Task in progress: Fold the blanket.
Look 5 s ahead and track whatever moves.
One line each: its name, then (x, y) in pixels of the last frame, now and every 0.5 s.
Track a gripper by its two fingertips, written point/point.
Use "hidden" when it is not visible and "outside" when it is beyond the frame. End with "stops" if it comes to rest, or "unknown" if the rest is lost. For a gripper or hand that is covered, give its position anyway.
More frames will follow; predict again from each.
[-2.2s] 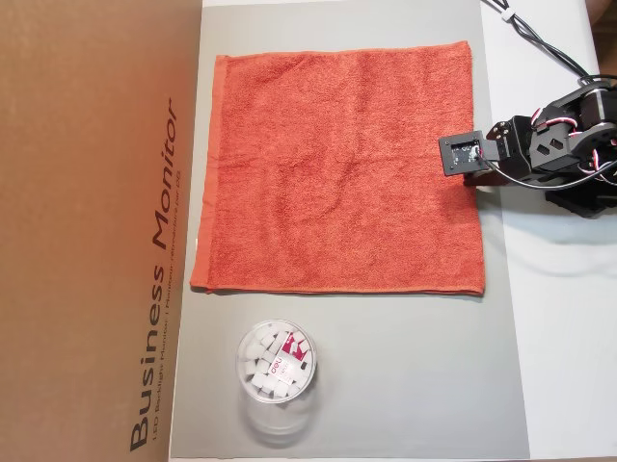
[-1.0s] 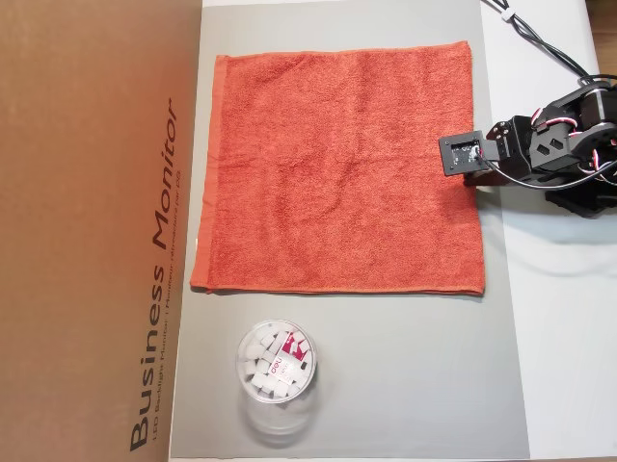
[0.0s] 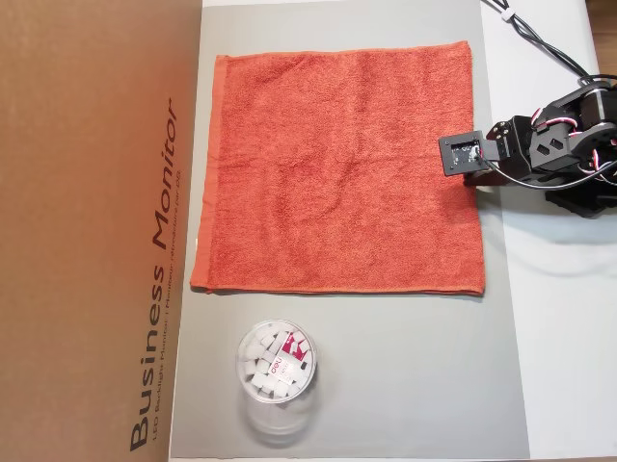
gripper: (464, 181)/(464, 181) (464, 182)/(464, 182) (465, 171)/(465, 171) (472, 126)/(472, 126) (480, 76)/(480, 75) (465, 74)/(466, 74) (473, 46)/(485, 39) (486, 9)/(505, 8) (479, 0)/(498, 3) (460, 37)/(478, 37) (453, 46)/(470, 46)

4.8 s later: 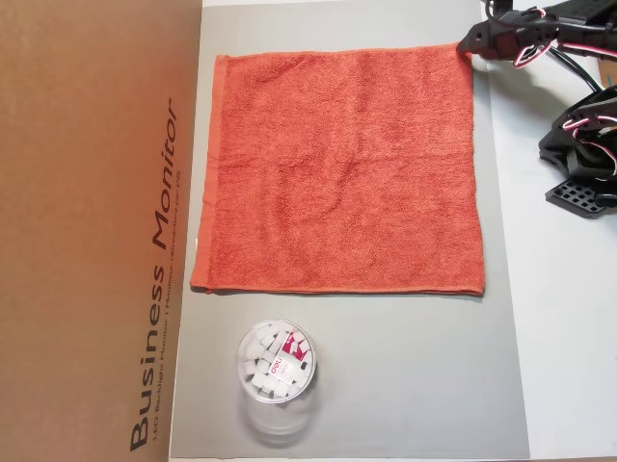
orange towel: (343, 172) (343, 172) (343, 172) (343, 171) (341, 172) (336, 172) (326, 172) (312, 184) (304, 196) stops
gripper: (457, 50)/(474, 50) (445, 54)/(463, 54) (443, 61)/(460, 61) (445, 64)/(446, 64) (438, 62)/(439, 62) (409, 35)/(409, 35) (349, 25)/(349, 25) (295, 73)/(296, 73) (261, 159)/(261, 159) (246, 227)/(246, 227) (236, 261)/(236, 260)

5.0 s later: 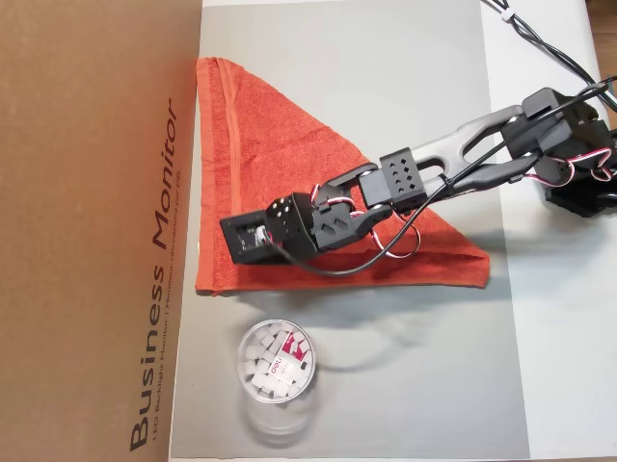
gripper: (236, 261)/(236, 260) (236, 274)/(236, 274) (239, 280)/(233, 272) (244, 291)/(232, 277) (292, 281)/(280, 264) (331, 258)/(319, 239) (400, 240)/(388, 225) (468, 247)/(442, 226) (491, 249)/(464, 234) (497, 243)/(459, 227) (481, 255)/(445, 253)

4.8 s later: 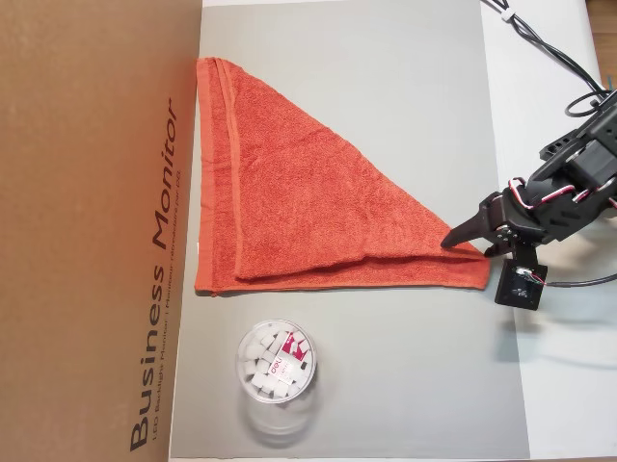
orange towel: (303, 201) (303, 201) (303, 201) (303, 201) (303, 201) (303, 202) (301, 200) (290, 192) (280, 184) (271, 173) (262, 161)
gripper: (482, 257)/(445, 249) (495, 238)/(458, 243) (479, 252)/(445, 257) (479, 252)/(450, 258) (472, 264)/(443, 271) (456, 269)/(436, 273) (442, 273)/(442, 273) (409, 240)/(409, 240) (393, 235)/(393, 235) (352, 182)/(352, 182) (295, 115)/(295, 115)

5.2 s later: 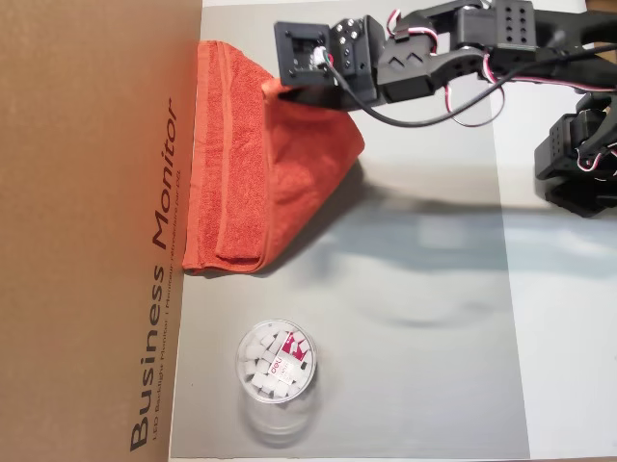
orange towel: (258, 157) (254, 142) (254, 130) (255, 126) stops
gripper: (277, 90)/(277, 90) (233, 39)/(233, 39) outside (237, 0)/(237, 0) outside (246, 3)/(246, 3) (249, 1)/(249, 1) (248, 0)/outside outside (223, 18)/(228, 6) (219, 49)/(224, 36)

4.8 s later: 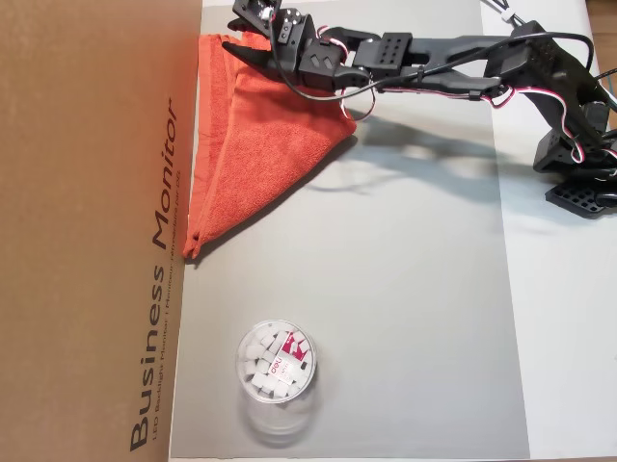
orange towel: (258, 123) (258, 123) (264, 125) (279, 128) (290, 131) stops
gripper: (220, 39)/(224, 26) (231, 77)/(235, 65) (243, 106)/(246, 94) (263, 118)/(265, 107) (279, 125)/(281, 113) (270, 98)/(272, 85) (272, 64)/(275, 50) (311, 79)/(311, 79) (373, 121)/(373, 120) (410, 139)/(410, 139) (427, 157)/(427, 157)

